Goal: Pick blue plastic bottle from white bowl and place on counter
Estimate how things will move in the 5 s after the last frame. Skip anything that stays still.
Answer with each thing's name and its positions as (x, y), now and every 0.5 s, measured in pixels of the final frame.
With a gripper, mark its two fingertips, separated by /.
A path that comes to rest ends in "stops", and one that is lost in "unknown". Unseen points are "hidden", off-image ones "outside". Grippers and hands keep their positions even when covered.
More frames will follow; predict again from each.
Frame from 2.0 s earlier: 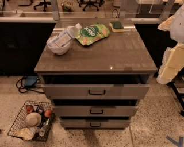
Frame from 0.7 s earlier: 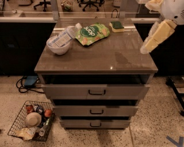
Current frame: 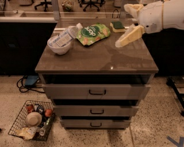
robot gripper: (117, 45)/(125, 7) (109, 47)/(117, 12) (103, 47)/(111, 16) (98, 46)/(106, 20) (94, 45)/(102, 23) (88, 44)/(95, 24) (81, 43)/(89, 24) (76, 43)/(83, 24) (73, 43)/(79, 24) (71, 41)/(77, 26) (68, 38)/(74, 28)

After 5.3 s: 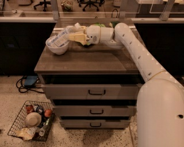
clear plastic bottle with blue label: (64, 36) (63, 36) (62, 35) (63, 25) (66, 16) (71, 8) (81, 7) (94, 11) (103, 14) (110, 16) (117, 18)
robot gripper: (67, 37)/(72, 29) (66, 36)/(71, 28) (65, 35)/(70, 27) (66, 24)/(71, 17) (69, 11)/(73, 7) (74, 1)/(77, 0) (83, 0)/(86, 0) (93, 3)/(95, 0) (100, 7)/(102, 2) (107, 10)/(108, 4) (114, 14)/(114, 7)

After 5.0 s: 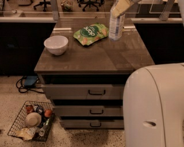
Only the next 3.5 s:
clear plastic bottle with blue label: (117, 18) (115, 26) (113, 34) (112, 39) (112, 39) (112, 39) (112, 38) (112, 37)
robot gripper: (114, 14)/(114, 7) (113, 22)/(114, 15) (113, 31)/(113, 23) (112, 36)/(112, 29) stops

